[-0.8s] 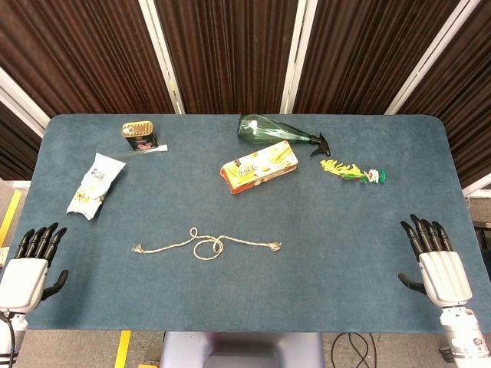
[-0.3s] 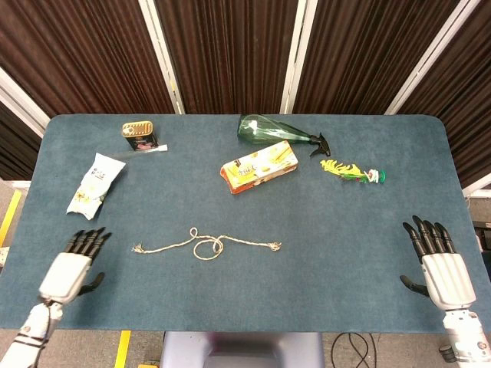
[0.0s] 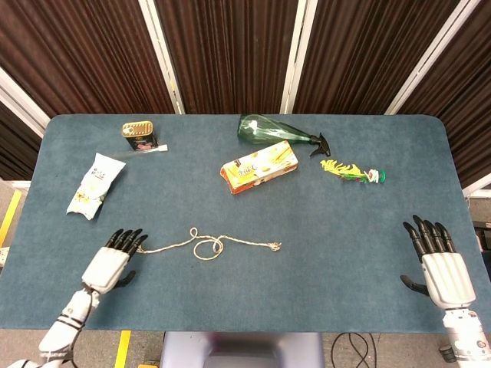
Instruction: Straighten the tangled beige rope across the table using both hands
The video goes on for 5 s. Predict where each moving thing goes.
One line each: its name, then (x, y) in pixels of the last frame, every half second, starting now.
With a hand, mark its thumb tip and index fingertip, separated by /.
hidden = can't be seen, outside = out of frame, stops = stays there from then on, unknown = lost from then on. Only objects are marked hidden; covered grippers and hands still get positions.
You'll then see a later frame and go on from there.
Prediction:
left robot hand: (134, 272)/(147, 235) (141, 260)/(149, 241) (141, 256)/(145, 244) (140, 252)/(143, 245) (135, 250)/(137, 244) (128, 249)/(129, 243) (124, 247)/(125, 241) stops
right robot hand: (401, 276)/(404, 223) (403, 277)/(405, 223) (402, 278)/(404, 224) (401, 279)/(403, 225) (381, 274)/(378, 228) (329, 262)/(320, 235) (286, 253)/(279, 237) (271, 248)/(265, 237) (267, 247)/(263, 238) (265, 246)/(262, 239) (275, 239)/(272, 232)

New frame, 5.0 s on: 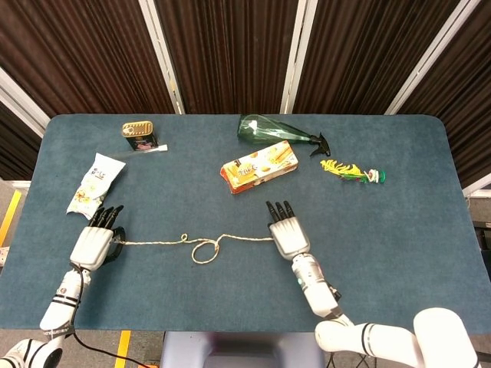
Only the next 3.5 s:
beige rope: (200, 245) (219, 239) (233, 238) (240, 238) stops
left robot hand: (122, 244)/(123, 238) (107, 239)/(108, 234) (98, 243)/(99, 238) (99, 245)/(99, 239) (101, 245)/(102, 240) (102, 247)/(105, 236) (101, 247)/(106, 214) (83, 258)/(84, 219)
right robot hand: (275, 239)/(272, 232) (328, 222)/(325, 215) (363, 225)/(360, 218) (376, 229)/(374, 222) (379, 232)/(377, 226) (381, 237)/(377, 228) (384, 241)/(377, 208) (401, 253)/(403, 207)

